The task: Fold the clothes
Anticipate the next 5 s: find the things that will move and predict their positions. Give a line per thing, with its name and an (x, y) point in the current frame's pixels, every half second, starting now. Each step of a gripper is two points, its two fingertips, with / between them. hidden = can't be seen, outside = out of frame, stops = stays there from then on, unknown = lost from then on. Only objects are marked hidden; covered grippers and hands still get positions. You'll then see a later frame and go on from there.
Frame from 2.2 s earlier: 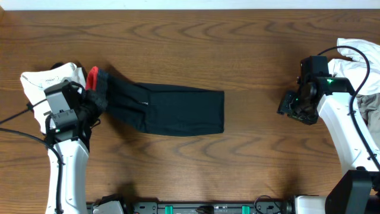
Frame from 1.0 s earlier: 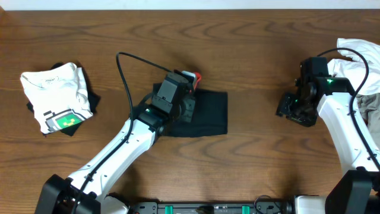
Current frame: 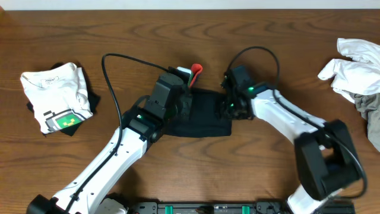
black shorts with red waistband: (193, 111) (193, 111) (196, 111) (199, 111) (199, 111) (197, 112) (196, 113) (195, 113) (195, 114) (195, 114) (203, 110)
robot's left gripper: (186, 93)/(188, 94) (186, 91)/(188, 92) (197, 97)/(198, 98) (200, 99)/(201, 100) (200, 99)/(202, 99) (204, 100)/(215, 104) (209, 105)/(223, 110) (152, 95)/(167, 94) (151, 101)/(166, 100) stops
robot's right gripper: (215, 114)/(229, 114) (214, 115)/(227, 115) (214, 115)/(227, 115) (214, 115)/(227, 115) (218, 116)/(233, 116) (231, 105)/(247, 107) (232, 110)/(248, 112) (214, 105)/(230, 105) (202, 116)/(214, 116) (202, 116)/(202, 116) (230, 97)/(230, 97)

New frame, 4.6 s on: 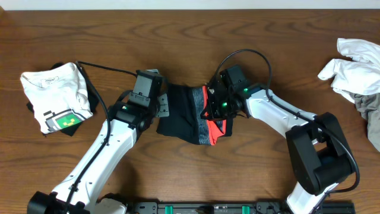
black shorts with red waistband: (195, 114) (204, 110) (210, 109) (210, 112) (210, 112) (210, 112) (210, 112) (208, 112) stops
robot's left gripper: (151, 101)/(166, 100) (151, 102)/(165, 101) (151, 103)/(165, 102) (152, 103)/(167, 102) (169, 89)/(181, 89) (188, 99)/(195, 99) (189, 119)/(191, 119) (180, 124)/(182, 124) (178, 125)/(180, 125) (176, 96)/(186, 97) (181, 79)/(187, 80)
robot's right gripper: (202, 116)/(202, 116) (233, 100)/(233, 100) (237, 109)/(238, 109) (239, 111)/(251, 112) (234, 117)/(237, 117) (233, 124)/(236, 124) (232, 123)/(235, 123) (232, 123)/(235, 123) (232, 123)/(235, 123) (230, 122)/(233, 122) (226, 123)/(229, 122)

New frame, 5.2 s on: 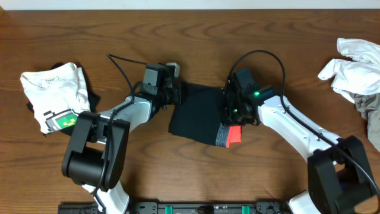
black shorts with red waistband: (205, 114) (208, 116) (209, 119) (202, 124) (197, 129) (196, 129) (193, 128) (193, 127) (200, 126) (204, 126) (204, 126)
robot's left gripper: (180, 90)/(187, 90) (178, 111)/(178, 111) (177, 133)/(177, 133) (167, 130)/(175, 129) (161, 101)/(181, 102) (169, 104)/(187, 107) (172, 109)/(189, 112) (177, 122)/(180, 123) (175, 119)/(190, 121) (173, 100)/(193, 104) (178, 93)/(197, 98)
robot's right gripper: (221, 120)/(224, 120) (214, 116)/(218, 116) (214, 107)/(221, 107) (231, 94)/(241, 93) (237, 106)/(248, 105) (228, 138)/(237, 137) (221, 132)/(230, 131) (220, 119)/(229, 119) (235, 117)/(246, 118) (241, 112)/(252, 113) (245, 113)/(256, 114)

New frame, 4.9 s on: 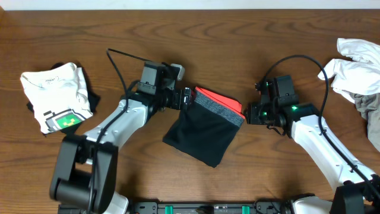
black shorts with red waistband: (204, 126) (204, 126) (189, 120) (170, 112) (151, 104) (114, 80) (77, 74) (66, 84) (64, 90) (61, 94) (57, 95)
robot's left gripper: (176, 91)/(195, 96) (186, 96)/(205, 102) (197, 101)/(199, 101) (191, 101)/(192, 101) (146, 78)/(147, 79) (103, 55)/(105, 55) (59, 51)/(60, 51) (38, 63)/(39, 63) outside/(21, 73) (15, 82)/(39, 61) (107, 60)/(134, 55)
robot's right gripper: (244, 112)/(256, 113) (245, 115)/(257, 115) (246, 118)/(257, 119) (247, 122)/(258, 122) (248, 125)/(259, 126) (248, 127)/(259, 128) (248, 127)/(259, 128) (249, 129)/(260, 130) (249, 130)/(260, 130) (246, 129)/(263, 131) (238, 111)/(264, 112)

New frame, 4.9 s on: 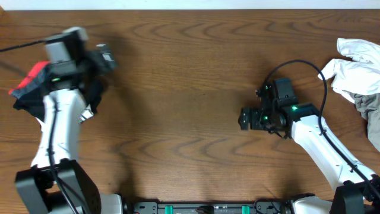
robot's left gripper: (90, 60)/(117, 52) (132, 77)/(160, 76) (126, 87)/(155, 87) (115, 115)/(148, 118) stops
robot's right gripper: (239, 118)/(265, 119) (257, 96)/(285, 98) (277, 91)/(310, 94) (297, 129)/(332, 136) (293, 149)/(327, 157) (293, 150)/(328, 157) (295, 149)/(330, 155) (277, 125)/(310, 123) (271, 121)/(303, 118) stops

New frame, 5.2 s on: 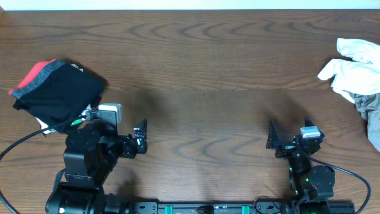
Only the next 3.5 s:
robot's left gripper: (114, 117)/(147, 120) (110, 130)/(142, 133) (112, 117)/(144, 120) (112, 117)/(144, 121) (107, 120)/(139, 121) stops

